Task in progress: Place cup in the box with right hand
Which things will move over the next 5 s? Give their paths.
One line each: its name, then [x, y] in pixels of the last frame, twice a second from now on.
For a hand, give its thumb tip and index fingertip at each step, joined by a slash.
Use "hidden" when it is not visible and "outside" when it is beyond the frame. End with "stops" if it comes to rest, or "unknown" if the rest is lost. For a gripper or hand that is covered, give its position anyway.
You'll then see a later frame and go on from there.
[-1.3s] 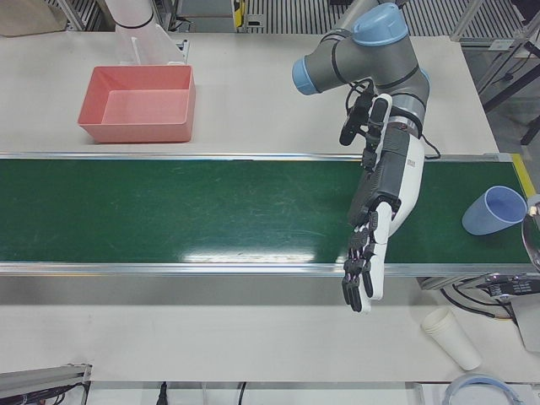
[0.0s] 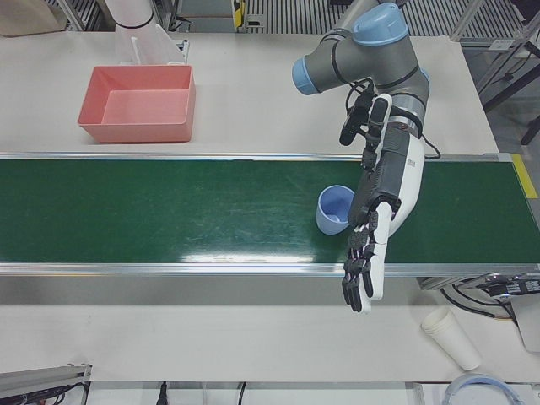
blue plastic cup: [337, 209] [279, 209] [218, 209] [153, 209] [96, 208] [48, 208] [0, 208] hidden hidden hidden hidden

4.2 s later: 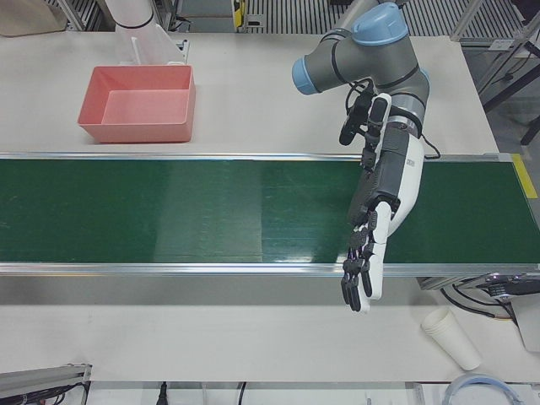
blue plastic cup: hidden hidden hidden hidden hidden hidden [59, 27] [122, 108] [134, 113] [146, 118] [154, 121]
left robot hand: outside outside outside outside outside outside [80, 22]/[88, 48] [67, 0]/[85, 42] outside outside outside

